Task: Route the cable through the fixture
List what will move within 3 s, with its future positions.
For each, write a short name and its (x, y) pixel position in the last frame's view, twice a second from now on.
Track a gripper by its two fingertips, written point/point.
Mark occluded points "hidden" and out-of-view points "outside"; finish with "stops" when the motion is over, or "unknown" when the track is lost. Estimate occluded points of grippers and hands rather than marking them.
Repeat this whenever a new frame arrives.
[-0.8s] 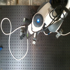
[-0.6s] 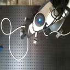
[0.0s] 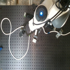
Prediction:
robot's right gripper: (39, 25)/(39, 25) (39, 28)/(40, 28) (39, 27)/(39, 27) (38, 27)/(38, 27) (37, 26)/(38, 26) (37, 26)/(37, 26) (38, 26)/(39, 26)

